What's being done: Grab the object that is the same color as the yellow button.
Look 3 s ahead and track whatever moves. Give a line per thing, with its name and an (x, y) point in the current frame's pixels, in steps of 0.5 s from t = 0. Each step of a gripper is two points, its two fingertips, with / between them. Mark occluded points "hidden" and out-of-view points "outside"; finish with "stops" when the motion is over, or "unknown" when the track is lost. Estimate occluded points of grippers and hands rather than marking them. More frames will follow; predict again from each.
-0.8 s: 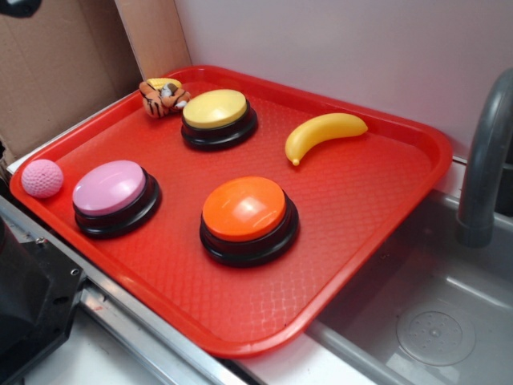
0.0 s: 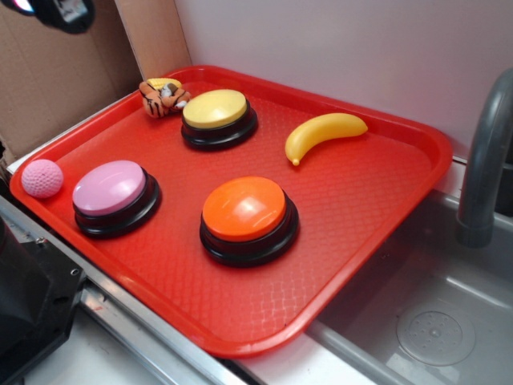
yellow toy banana: (321, 132) (321, 132) (322, 132) (327, 132) (331, 133) (283, 102) (234, 70)
robot's right gripper: (40, 13)/(78, 24) (156, 45)/(201, 55) (237, 94)/(287, 105) (291, 126)/(340, 142) (308, 144)/(349, 158) (300, 145)/(332, 155) (235, 91)/(267, 100)

